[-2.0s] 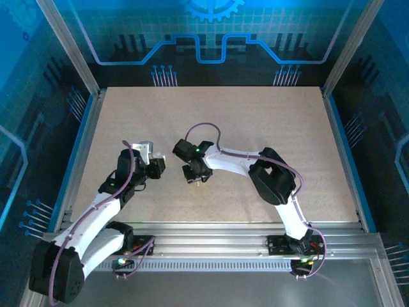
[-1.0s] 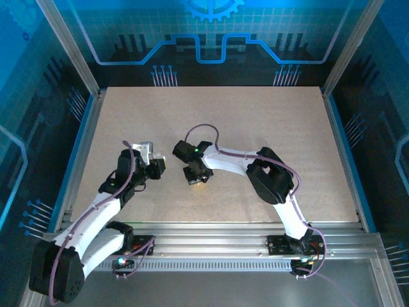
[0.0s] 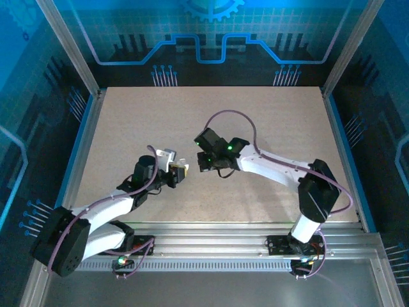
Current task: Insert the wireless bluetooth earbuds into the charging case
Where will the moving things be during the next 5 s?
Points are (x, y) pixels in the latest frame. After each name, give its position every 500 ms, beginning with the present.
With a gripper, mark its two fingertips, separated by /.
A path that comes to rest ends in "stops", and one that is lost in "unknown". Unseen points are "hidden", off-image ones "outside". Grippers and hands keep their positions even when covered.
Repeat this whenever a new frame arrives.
white charging case: (182, 166) (196, 162) (199, 160) (199, 157) (198, 154) stops
robot's left gripper: (182, 168)/(185, 169) (196, 166)/(199, 168) (201, 162)/(204, 165) (201, 159)/(204, 161) (201, 156)/(203, 159) stops
robot's right gripper: (205, 162)/(206, 162) (206, 152)/(207, 152) (204, 149)/(206, 149) (201, 150)/(202, 150) (199, 150)/(200, 149) (199, 150)/(201, 149) (201, 149)/(203, 149) (200, 151)/(202, 151) (200, 153)/(202, 152) (198, 153)/(201, 152) (194, 153)/(199, 151)

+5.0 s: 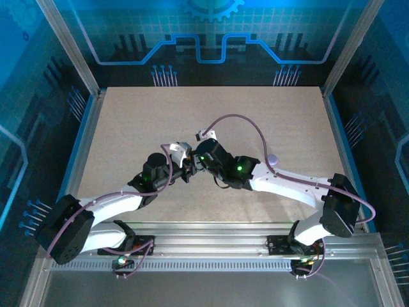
white charging case: (199, 153) (199, 152) (202, 155) (206, 157) (201, 159) (190, 159) (180, 160) stops
robot's left gripper: (199, 156)/(202, 158) (200, 155)/(202, 158) (202, 153)/(204, 156) (206, 159)/(208, 163) (205, 162)/(207, 166) (190, 159)/(193, 162) (179, 163)/(182, 166) stops
robot's right gripper: (194, 153)/(199, 152) (194, 152)/(201, 151) (201, 156)/(210, 152) (221, 163)/(229, 155) (223, 162)/(230, 154) (213, 152)/(219, 148) (213, 147)/(219, 145) (217, 152)/(223, 149) (215, 152)/(220, 150) stops

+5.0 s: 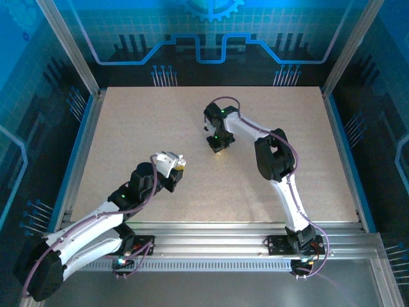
white charging case: (180, 161) (185, 161) (196, 159) (207, 153) (210, 150) (210, 148) (210, 148) (210, 148) (210, 148) (212, 148) (214, 153)
white earbud: (219, 152) (220, 154) hidden hidden (213, 147) (210, 146) (210, 146) (210, 147) (210, 148) (211, 149) (213, 155)
robot's left gripper: (179, 164)/(182, 167) (183, 165)/(187, 167) (195, 161)/(198, 163) (208, 155)/(210, 158) (211, 152)/(214, 155) (212, 151)/(214, 153) (212, 150)/(215, 152) (212, 150)/(215, 153) (213, 151)/(215, 153) (213, 151)/(216, 153) (215, 157)/(217, 160)
robot's right gripper: (217, 151)/(219, 151) (220, 150)/(221, 149) (222, 144)/(223, 143) (221, 140)/(223, 140) (216, 143)/(218, 143) (215, 142)/(216, 141) (214, 141)/(216, 140) (215, 143)/(216, 142) (215, 145)/(218, 144) (216, 145)/(222, 143) (223, 151)/(235, 140)

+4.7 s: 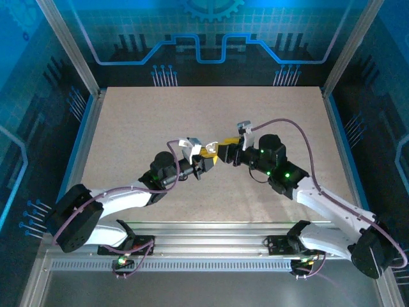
white charging case: (212, 148) (215, 156) (216, 161) (216, 163) (216, 163) (217, 165) (217, 166) (217, 167) (217, 167) (218, 168) (232, 166)
white earbud: (212, 150) (214, 158) (216, 163) (216, 165) (216, 166) hidden hidden hidden hidden hidden hidden
robot's left gripper: (214, 152)/(216, 155) (215, 159)/(217, 163) (216, 164)/(217, 169) (216, 166)/(217, 170) (216, 167)/(218, 171) (217, 167)/(218, 171) (217, 167)/(219, 171) (217, 167)/(219, 172) (218, 167)/(219, 172) (218, 168)/(220, 175) (211, 159)/(218, 175)
robot's right gripper: (217, 145)/(224, 141) (226, 161)/(236, 145) (229, 177)/(234, 157) (225, 176)/(228, 159) (222, 175)/(223, 159) (221, 174)/(221, 160) (225, 174)/(225, 160) (224, 173)/(224, 161) (222, 172)/(221, 163) (222, 169)/(222, 166) (236, 166)/(236, 164)

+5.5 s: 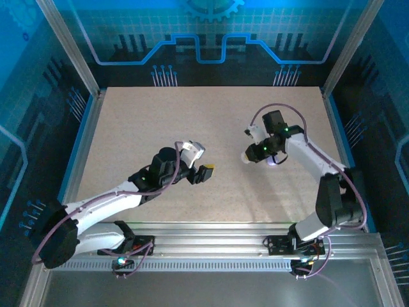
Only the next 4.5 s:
white charging case: (247, 157) (252, 159) (255, 158) (258, 157) stops
robot's left gripper: (202, 154)/(213, 166) (202, 155)/(213, 166) (203, 156)/(214, 167) (203, 156)/(214, 166) (203, 155)/(214, 166) (146, 130)/(170, 133) (127, 150)/(150, 149) (126, 144)/(148, 141) stops
robot's right gripper: (248, 156)/(250, 155) (253, 156)/(255, 156) (256, 157)/(258, 156) (255, 157)/(262, 156) (256, 157)/(265, 155) (257, 144)/(278, 141) (270, 156)/(292, 155) (265, 146)/(286, 143) (262, 145)/(282, 141) (262, 145)/(282, 141)

